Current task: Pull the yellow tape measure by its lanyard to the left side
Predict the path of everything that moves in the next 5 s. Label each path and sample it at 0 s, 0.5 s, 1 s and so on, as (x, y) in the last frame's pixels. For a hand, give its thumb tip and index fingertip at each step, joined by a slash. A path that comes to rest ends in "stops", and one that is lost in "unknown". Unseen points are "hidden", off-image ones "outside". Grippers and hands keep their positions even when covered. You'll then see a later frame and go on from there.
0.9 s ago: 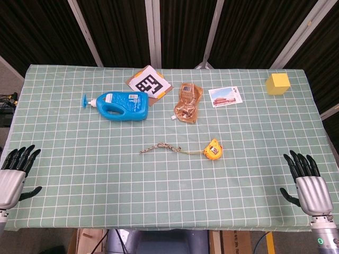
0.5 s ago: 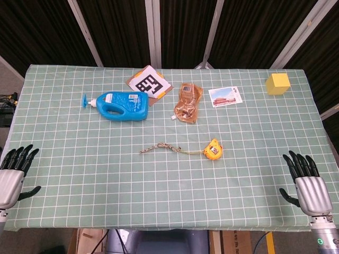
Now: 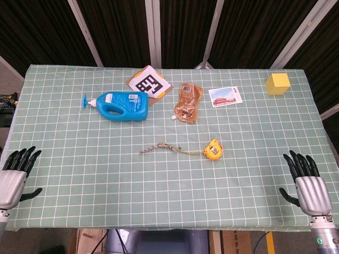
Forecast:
yellow tape measure: (213, 150) (213, 150) (213, 150) (213, 150) (213, 150) (213, 150) (213, 150) (213, 150) (211, 150) (196, 150) (162, 149)
braided rope lanyard: (163, 147) (163, 147) (163, 147) (163, 147) (163, 147) (163, 147) (163, 147) (161, 149) (158, 150) (142, 145) (106, 139)
left robot hand: (42, 189)/(41, 151) (68, 173)/(69, 144) (101, 159)/(104, 142) (127, 154)/(128, 145) (139, 155)/(140, 149) (142, 155)/(143, 150) (141, 154)/(142, 150) (140, 154)/(140, 152) (135, 152)/(136, 149) (118, 144)/(118, 142) (82, 136)/(82, 134)

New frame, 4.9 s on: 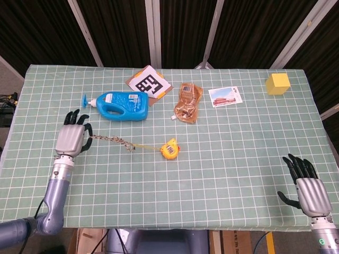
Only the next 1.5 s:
yellow tape measure: (170, 150) (128, 148) (110, 147) (108, 147)
braided rope lanyard: (115, 141) (70, 134) (60, 139) (59, 141)
left robot hand: (91, 138)/(91, 135) (46, 129)/(47, 127) (33, 134)/(29, 116) (49, 158)/(42, 122)

